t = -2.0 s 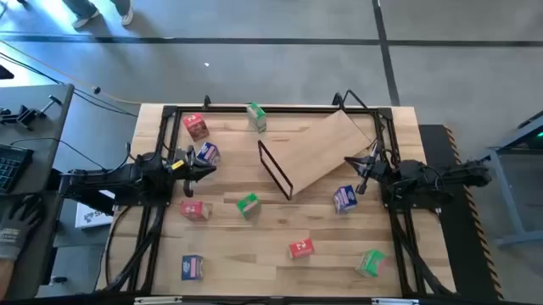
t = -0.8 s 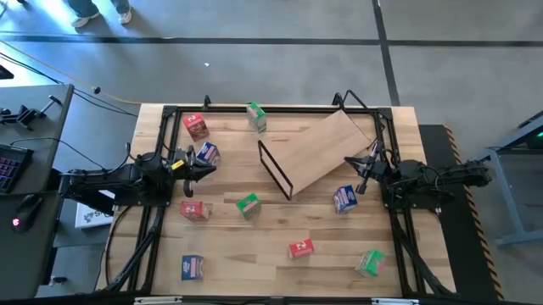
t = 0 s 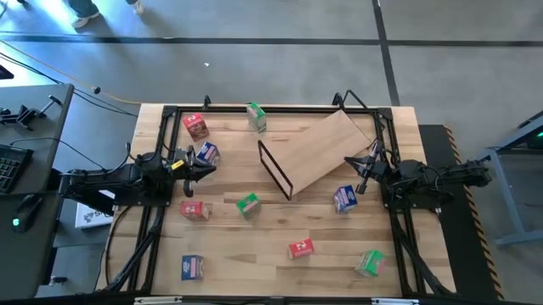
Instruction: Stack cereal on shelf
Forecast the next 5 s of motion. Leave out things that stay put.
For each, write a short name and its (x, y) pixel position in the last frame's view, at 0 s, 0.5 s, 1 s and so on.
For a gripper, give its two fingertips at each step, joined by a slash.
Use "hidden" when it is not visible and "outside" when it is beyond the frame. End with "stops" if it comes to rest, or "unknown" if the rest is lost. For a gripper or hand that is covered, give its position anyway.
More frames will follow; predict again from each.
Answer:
robot's left gripper: (216, 168)/(216, 168) (214, 161)/(214, 161) (212, 155)/(212, 155) stops
robot's right gripper: (344, 158)/(344, 158) (343, 162)/(343, 162) (349, 157)/(349, 157) (357, 154)/(357, 154) (356, 145)/(356, 145) (342, 148)/(342, 148) (329, 178)/(329, 178) (360, 237)/(360, 237) (368, 260)/(381, 260) (366, 266)/(381, 265) (387, 288)/(388, 288)

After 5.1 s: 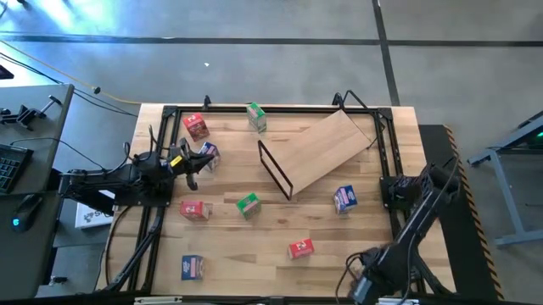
robot's right gripper: (387, 292)/(389, 292) (372, 277)/(372, 277) (349, 259)/(350, 259) (340, 271)/(353, 264) (361, 261)/(376, 253) (359, 261)/(372, 253) (357, 255)/(372, 248) (349, 253)/(364, 243) (347, 257)/(359, 249) (346, 256)/(354, 249) (327, 223)/(333, 213)

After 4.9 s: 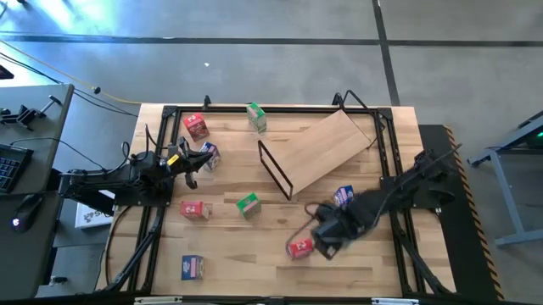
green cereal box: hidden (312, 162) (318, 121) (317, 122) (316, 123) (316, 124) (316, 125) (317, 125) (318, 124) stops
robot's right gripper: (331, 237)/(338, 229) (316, 156)/(318, 146) (321, 124)/(320, 115) (321, 124)/(319, 115) (321, 126)/(318, 117) (321, 128)/(316, 118) (323, 125)/(318, 115) (315, 119)/(314, 107) (301, 114)/(302, 111) (304, 121)/(304, 120) (305, 123)/(305, 122)

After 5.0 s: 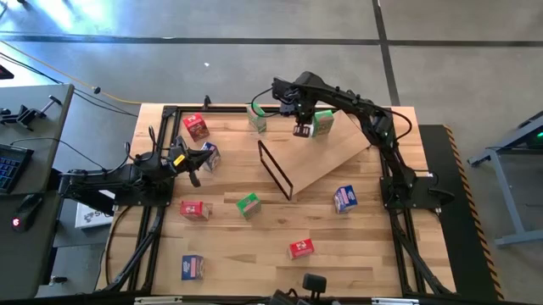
blue cereal box: (344, 199) (344, 199) (344, 199) (344, 199) (344, 199) (344, 199) (344, 199) (344, 199) (344, 199) (342, 198) (312, 148)
robot's left gripper: (213, 152)/(213, 152) (214, 155)/(214, 155) (215, 157)/(215, 157) (217, 152)/(217, 152) (220, 151)/(221, 153) (226, 148)/(226, 148) stops
robot's right gripper: (305, 123)/(305, 122) (309, 135)/(309, 135) (327, 134)/(327, 134) (328, 126)/(328, 126) (325, 149)/(325, 149) (342, 181)/(347, 178) (344, 200)/(360, 195) (339, 197)/(354, 192) (338, 198)/(352, 193) (337, 196)/(344, 192) (318, 152)/(320, 144)

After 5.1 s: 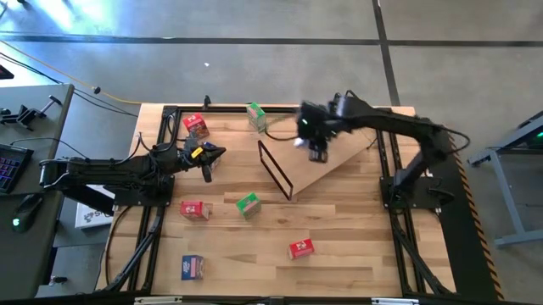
robot's right gripper: (310, 144)/(311, 135) (300, 140)/(298, 132) (302, 140)/(299, 131) (305, 135)/(301, 125) (308, 131)/(303, 121) (308, 131)/(303, 120) (304, 129)/(300, 117) (299, 141)/(298, 138) (287, 199)/(287, 199) (299, 241)/(299, 231) (300, 257)/(300, 238)

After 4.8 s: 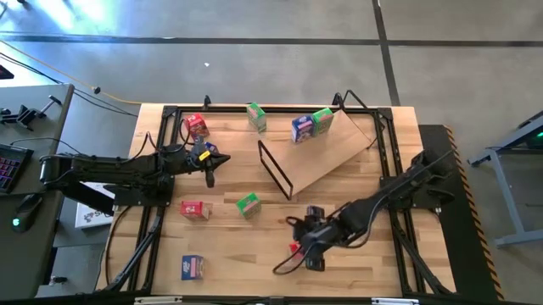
red cereal box: (301, 248) hidden hidden hidden hidden (277, 139) (279, 141) stops
robot's right gripper: (300, 253)/(301, 235) (300, 257)/(300, 240) (292, 247)/(291, 238) (281, 159)/(280, 151) (284, 137)/(281, 130) (280, 142)/(278, 136) (279, 145)/(276, 138) (280, 146)/(276, 137) stops

